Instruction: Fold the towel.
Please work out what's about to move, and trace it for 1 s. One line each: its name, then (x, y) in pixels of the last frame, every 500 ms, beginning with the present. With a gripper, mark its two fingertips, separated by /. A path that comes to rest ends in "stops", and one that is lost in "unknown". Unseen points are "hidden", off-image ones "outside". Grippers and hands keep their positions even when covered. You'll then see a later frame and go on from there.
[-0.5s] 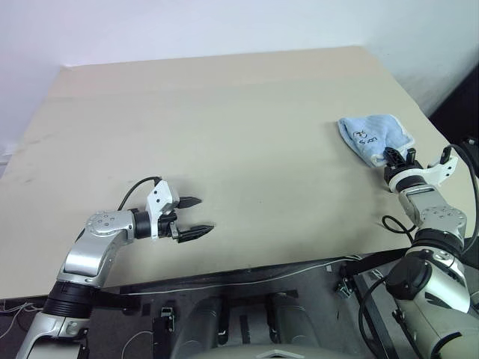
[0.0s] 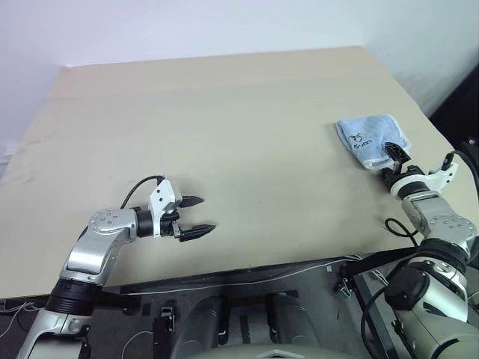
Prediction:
left gripper: (204, 200)/(216, 226) (198, 182)/(213, 206) (192, 193)/(207, 219)
right gripper: (386, 143)/(382, 162) (354, 165)/(335, 169) (325, 165)/(308, 188)

